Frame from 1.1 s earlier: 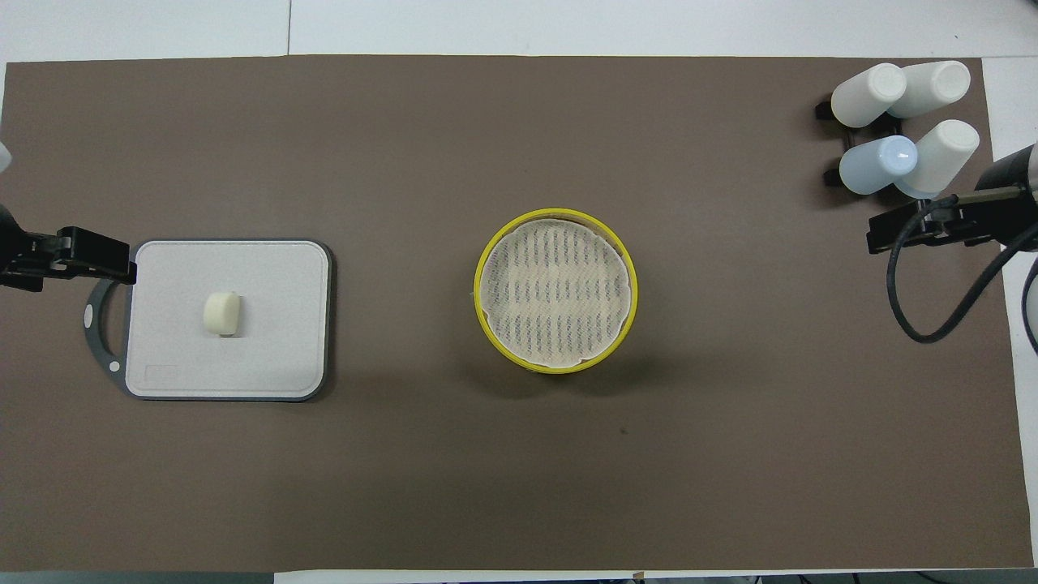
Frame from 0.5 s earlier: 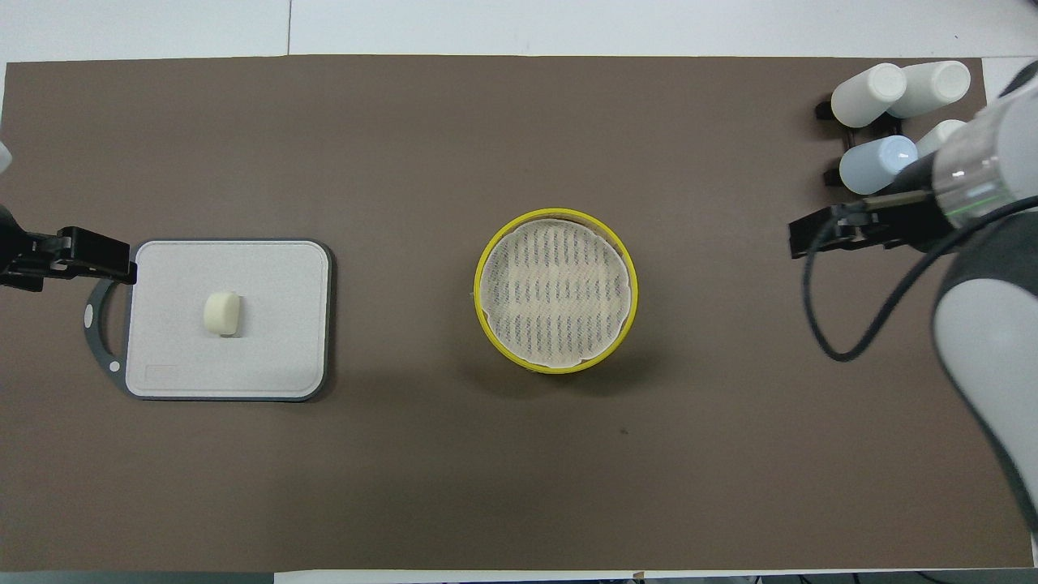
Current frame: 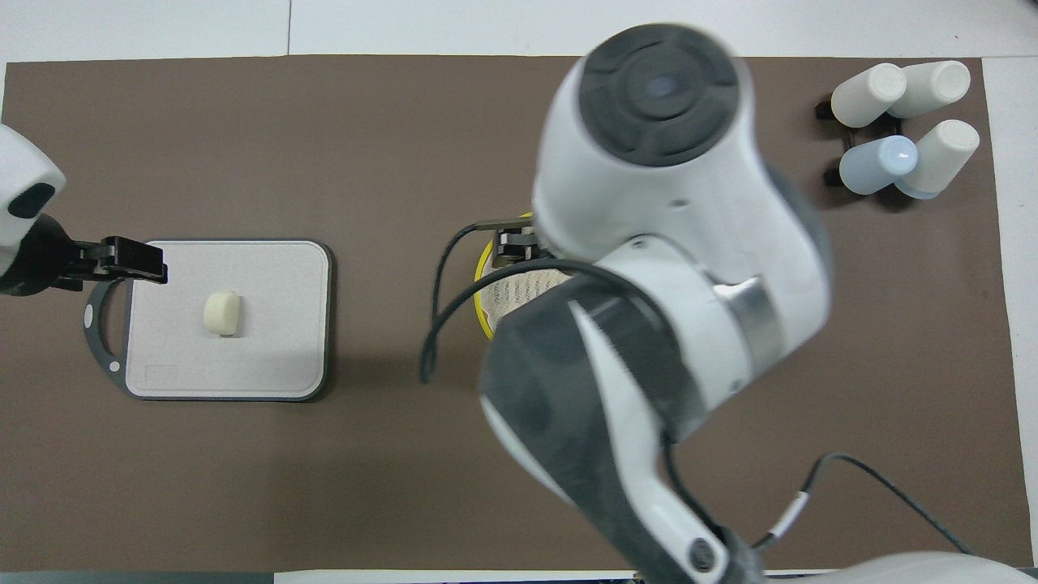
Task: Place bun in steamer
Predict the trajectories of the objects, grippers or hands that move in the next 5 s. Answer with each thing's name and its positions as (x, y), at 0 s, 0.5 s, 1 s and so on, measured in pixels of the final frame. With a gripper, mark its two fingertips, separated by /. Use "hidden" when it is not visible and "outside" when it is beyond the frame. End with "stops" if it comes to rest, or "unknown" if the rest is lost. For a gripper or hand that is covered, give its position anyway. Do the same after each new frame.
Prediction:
small white bun: (222, 313) (222, 313) (222, 313) (222, 313) (227, 312) (218, 288) (290, 282) (470, 295) hidden hidden (545, 303)
yellow-rimmed woven steamer lid: (556, 289) (556, 289) (556, 289) (556, 289) (556, 289) (562, 293) (636, 275) (841, 187) (837, 196) (832, 198) (722, 222)
robot's left gripper: (187, 288)/(115, 295) (249, 312)/(191, 317) (252, 308)/(197, 310) (252, 310)/(208, 310) (242, 306)/(215, 306) (239, 274)/(209, 277) (305, 263)/(274, 270) (524, 290)/(496, 301) (554, 297)/(529, 307) (553, 279)/(498, 303) (345, 249)/(271, 272)
robot's right gripper: (554, 268)/(475, 271) (535, 277)/(466, 280) (516, 317)/(452, 327) (505, 316)/(464, 322) (499, 317)/(471, 321) (485, 316)/(479, 317) (590, 255)/(583, 257) (785, 216)/(778, 218) (762, 229)/(756, 231) (763, 229)/(756, 231) (633, 240)/(626, 242)

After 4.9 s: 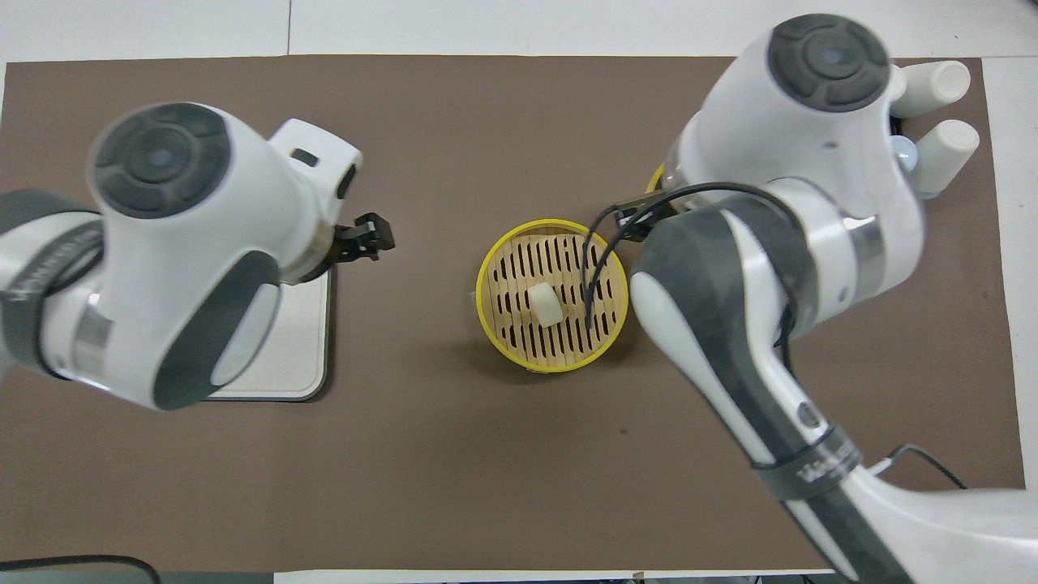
yellow-rimmed woven steamer lid: (740, 216) (563, 281) (553, 281) (551, 284) stops
robot's left gripper: (371, 250)/(299, 274) (205, 257)/(123, 268) (155, 273)/(68, 281) (152, 275)/(66, 284) (140, 275)/(54, 285) (139, 275)/(52, 285) (139, 276)/(52, 286) (141, 274)/(54, 285) (131, 267)/(43, 278) stops
robot's right gripper: (659, 234)/(652, 235) (473, 300)/(464, 302) (485, 290)/(476, 292) (480, 296)/(472, 298) (485, 314)/(478, 315) (497, 312)/(479, 316) (523, 303)/(458, 308) (593, 245)/(522, 241) (909, 256)/(815, 260) (927, 265)/(833, 273) (953, 256)/(862, 268)

